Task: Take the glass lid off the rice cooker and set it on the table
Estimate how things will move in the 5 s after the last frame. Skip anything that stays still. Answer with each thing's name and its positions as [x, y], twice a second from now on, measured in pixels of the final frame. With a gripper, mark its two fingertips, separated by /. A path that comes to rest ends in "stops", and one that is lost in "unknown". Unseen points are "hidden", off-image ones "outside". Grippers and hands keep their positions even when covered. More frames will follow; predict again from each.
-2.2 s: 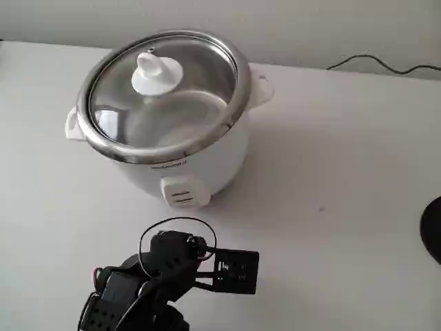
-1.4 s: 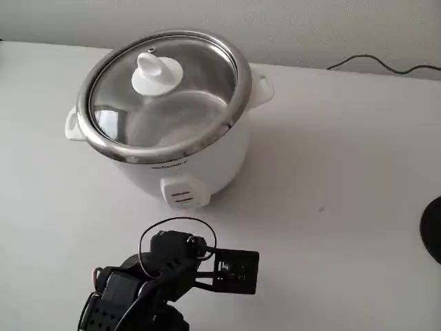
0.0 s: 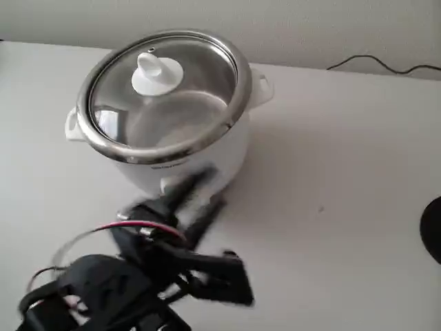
glass lid with white knob: [163, 90] [163, 90] [163, 90] [163, 90] [164, 90] [165, 86] [164, 72] [247, 104] [346, 168] [324, 190] [319, 192]
gripper: [213, 187]/[201, 159] [126, 81]/[97, 31] [118, 63]/[101, 15] [158, 56]/[144, 11] [165, 48]/[156, 23] [164, 33]/[164, 33] outside [278, 19]/[278, 19] [372, 115]/[372, 115] [327, 147]/[327, 147] [314, 177]/[322, 147]

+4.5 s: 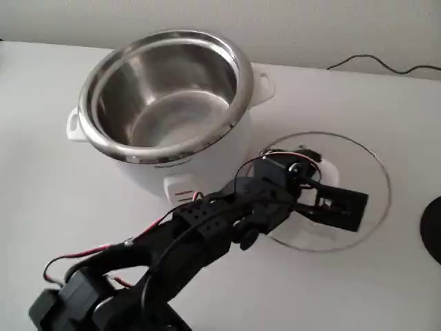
glass lid with white knob: [322, 191] [318, 192] [314, 193] stops
gripper: [326, 148]/[326, 148] [314, 180]/[322, 149] [275, 153]/[276, 142] [206, 193]/[206, 193] [211, 249]/[211, 249] [214, 253]/[214, 253] stops

